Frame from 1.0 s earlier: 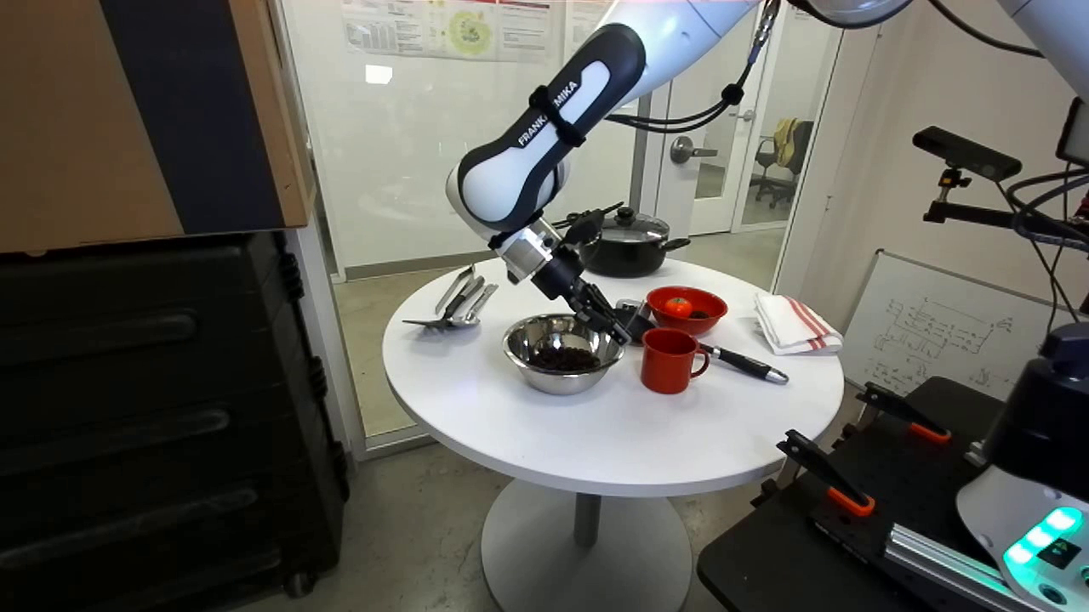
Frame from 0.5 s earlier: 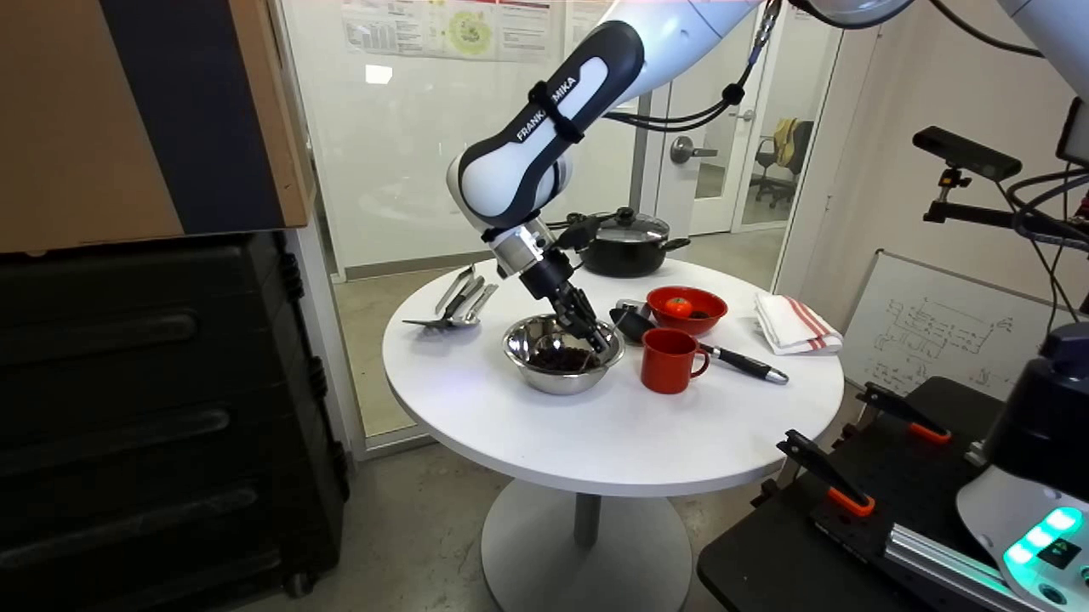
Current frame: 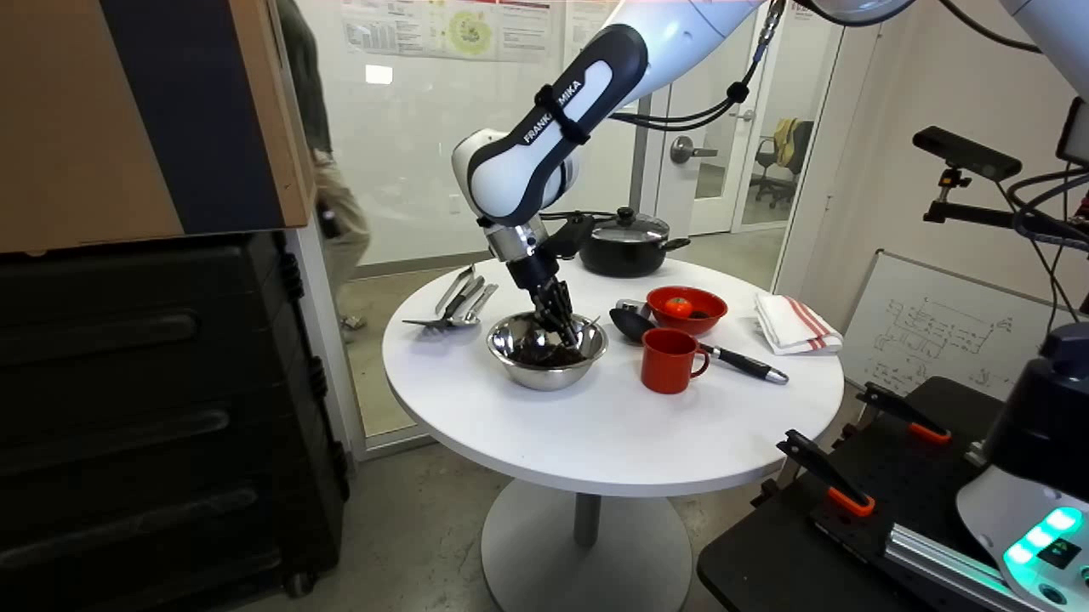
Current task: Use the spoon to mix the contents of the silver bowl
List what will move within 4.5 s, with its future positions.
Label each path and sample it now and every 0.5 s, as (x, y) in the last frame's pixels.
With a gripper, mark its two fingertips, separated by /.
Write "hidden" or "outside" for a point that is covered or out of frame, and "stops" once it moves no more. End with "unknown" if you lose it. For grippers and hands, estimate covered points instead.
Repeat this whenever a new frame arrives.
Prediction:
silver bowl: (546, 348) (545, 346) (560, 346) (571, 348) stops
metal spoon: (573, 343) (581, 342) (602, 340) (607, 345) (593, 352) (584, 349) (589, 351) stops
gripper: (575, 341)/(573, 345) (593, 330)/(591, 333) (628, 327)/(628, 330) (632, 334)/(633, 337) (611, 342)/(610, 345) (594, 341)/(593, 344) (596, 334)/(595, 340) (598, 326)/(594, 348) (598, 302)/(591, 329) (583, 281)/(565, 301)

